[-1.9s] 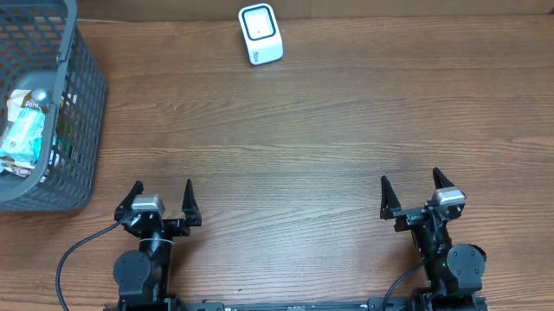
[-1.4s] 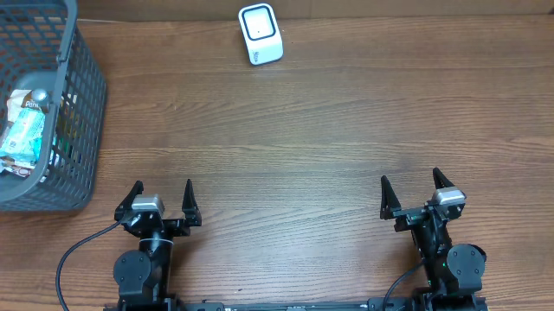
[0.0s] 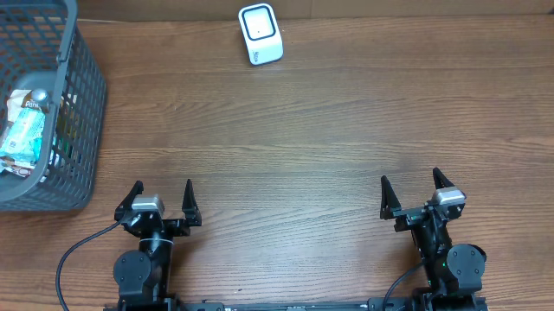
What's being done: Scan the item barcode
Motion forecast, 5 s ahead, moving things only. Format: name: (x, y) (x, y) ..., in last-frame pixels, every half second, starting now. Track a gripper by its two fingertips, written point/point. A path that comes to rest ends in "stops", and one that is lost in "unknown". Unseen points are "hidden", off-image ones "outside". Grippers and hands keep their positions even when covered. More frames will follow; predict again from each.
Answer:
robot's left gripper: (143, 183)/(188, 181) (143, 183)/(188, 181) (142, 183)/(188, 181) (116, 168)/(173, 171) outside/(98, 154) (16, 36)/(104, 38) (11, 28)/(86, 21) outside outside/(27, 89) (1, 114)/(42, 91) (25, 112)/(63, 92)

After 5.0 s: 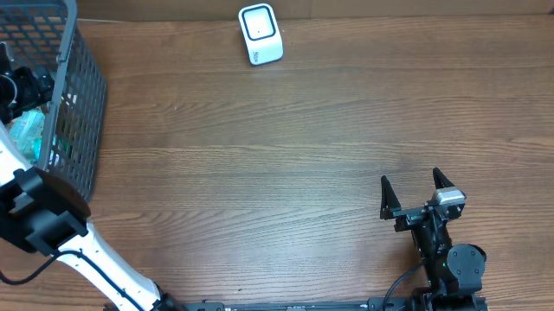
yellow bottle with silver cap: (56, 112) (56, 112) (44, 98) (13, 61) (26, 46) (117, 62) (216, 96) (264, 120) (300, 140) (323, 155) (325, 159)
robot's left gripper: (25, 112)/(63, 92) (42, 108)/(60, 100) (41, 103)/(55, 96) outside outside (97, 56)/(116, 50) (200, 81)/(219, 79) (281, 115)/(298, 114) (300, 137)/(318, 135) (308, 144)/(326, 144) (311, 148)/(330, 148)

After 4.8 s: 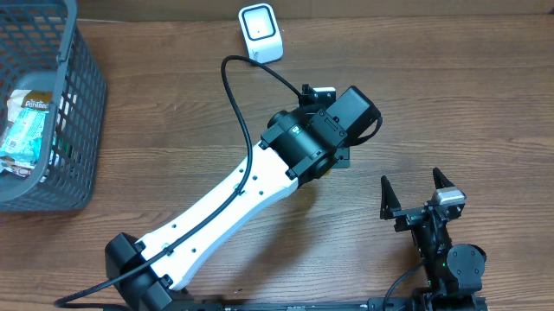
robot's left gripper: (310, 147)/(329, 146) (309, 148)/(329, 147) (308, 146)/(325, 143) (319, 149)/(337, 146) (325, 151)/(343, 148) (325, 152)/(344, 148) (329, 155)/(347, 152) (327, 157)/(346, 154) (325, 160)/(344, 157) (326, 160)/(344, 157) (317, 162)/(352, 157)

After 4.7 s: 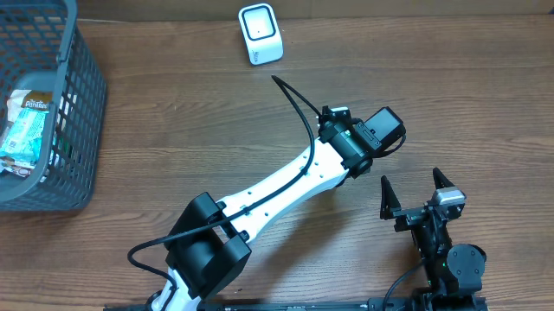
robot's left gripper: (324, 161)/(346, 158) (314, 162)/(355, 157) (312, 117)/(359, 116) (165, 25)/(216, 4) outside/(23, 45) outside/(20, 90) (5, 167)/(40, 129) (29, 178)/(62, 143) (39, 174)/(70, 141) stops

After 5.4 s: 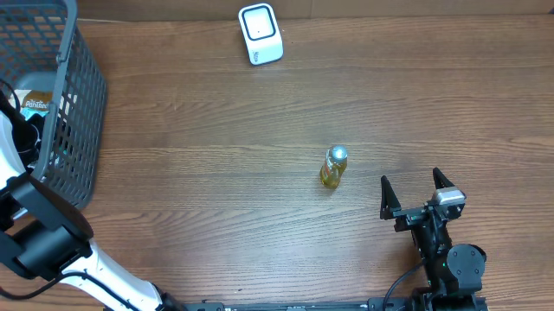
small green and white cup: (57, 150) (57, 150) hidden hidden (107, 98) (185, 119) (255, 160) (272, 173) (275, 176) stops
robot's left gripper: (40, 173)/(72, 141) (56, 175)/(79, 153) (55, 174)/(76, 154) outside/(4, 97) (73, 112)/(101, 91) (184, 124)/(215, 115) (247, 169)/(274, 164) (262, 178)/(287, 174) (257, 180)/(292, 173) (259, 173)/(291, 173) (264, 175)/(292, 175)

